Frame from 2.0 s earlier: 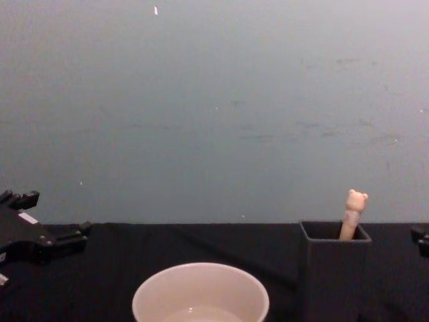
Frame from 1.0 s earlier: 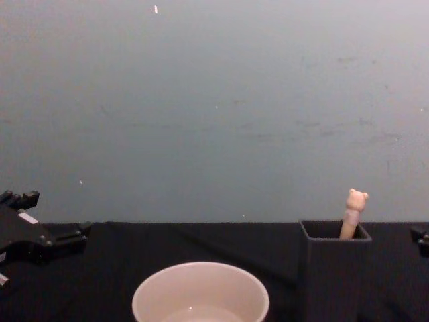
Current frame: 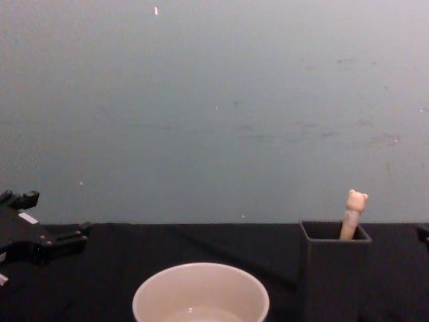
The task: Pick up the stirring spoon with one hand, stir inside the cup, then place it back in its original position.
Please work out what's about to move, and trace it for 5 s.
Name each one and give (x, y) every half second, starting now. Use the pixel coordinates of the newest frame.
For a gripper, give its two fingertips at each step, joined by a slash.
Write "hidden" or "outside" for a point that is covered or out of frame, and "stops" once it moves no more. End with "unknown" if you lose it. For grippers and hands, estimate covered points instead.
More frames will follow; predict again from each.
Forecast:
metal spoon with bear-topped beige handle: (340, 261) (340, 261) (340, 261) (340, 261) (340, 261) (340, 261) (342, 261) (344, 260) (345, 259) (346, 258) (349, 228)
robot's right gripper: (425, 231)/outside (410, 241)/outside (363, 223)/(406, 201) (342, 210)/(384, 197) (335, 214)/(377, 203) (336, 214)/(377, 203) (339, 213)/(372, 204) (350, 210)/(364, 206) (353, 210)/(363, 207) (354, 208)/(363, 206) (363, 173)/(372, 171)

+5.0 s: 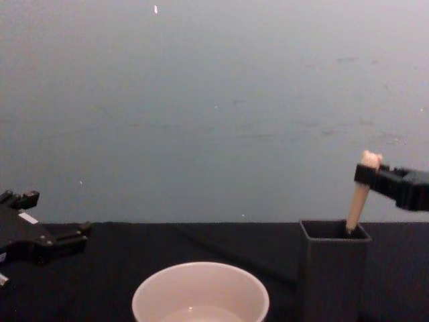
metal spoon with bear-topped beige handle: (349, 228) (351, 170) (308, 176) (265, 182) (237, 231) (208, 273) (189, 280) (205, 267) (231, 265) (218, 277) (201, 281)
robot's right gripper: (363, 173)/(372, 171) (371, 110)/(380, 110) (349, 63)/(358, 64) (277, 123)/(287, 120) (243, 183)/(253, 177) (208, 217)/(218, 209) (182, 226)/(192, 218) (206, 211)/(215, 206) (242, 212)/(251, 206) (232, 222)/(242, 215) (193, 228)/(203, 221)

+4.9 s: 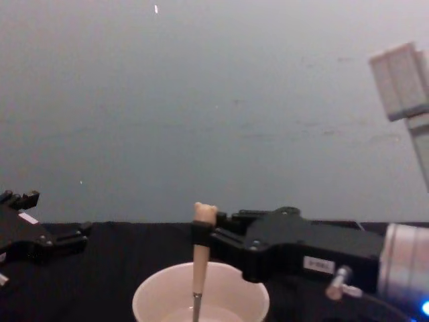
metal spoon with bear-topped beige handle: (198, 285) (214, 265) (219, 257) (205, 266) (192, 275) (215, 266) (237, 257) (228, 272) (201, 274) (200, 261) (231, 259)
robot's right gripper: (198, 230)/(208, 222) (203, 206)/(213, 201) (241, 201)/(250, 196) (241, 220)/(250, 213) (195, 217)/(206, 210) (196, 207)/(207, 201) (239, 201)/(249, 196) (243, 214)/(252, 208) (197, 221)/(207, 215) (200, 208)/(210, 203) (233, 207)/(243, 202)

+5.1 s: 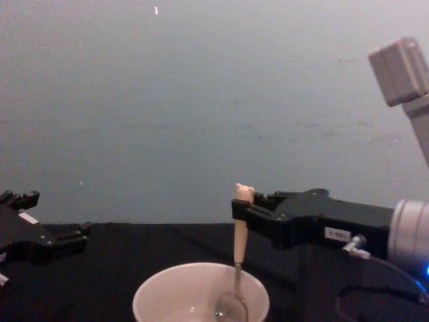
metal spoon with bear-topped beige handle: (238, 260) (239, 272) (218, 264) (222, 243) (238, 229) (268, 199) (309, 170) (348, 147) (362, 163) (355, 194) (348, 223)
robot's right gripper: (239, 208)/(248, 202) (242, 219)/(251, 213) (219, 210)/(229, 204) (230, 186)/(240, 182) (249, 175)/(259, 173) (289, 139)/(299, 140) (336, 104)/(346, 108) (377, 92)/(387, 96) (391, 106)/(401, 109) (376, 140)/(387, 142) (363, 170)/(373, 172)

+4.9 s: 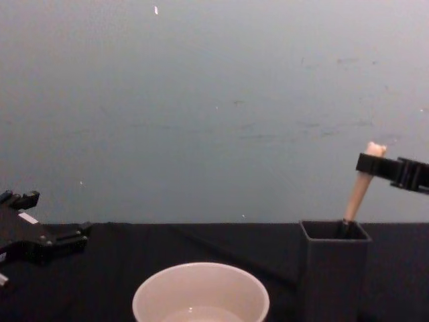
metal spoon with bear-topped beige handle: (349, 219) (344, 242) (344, 252) (345, 253) (342, 259) stops
robot's right gripper: (365, 164)/(376, 166) (357, 191)/(368, 192) (355, 202)/(366, 203) (356, 201)/(366, 202) (343, 200)/(375, 202) (336, 199)/(383, 202) (336, 199)/(383, 202) (368, 136)/(426, 137) (401, 186)/outside (407, 230)/outside (406, 227)/outside

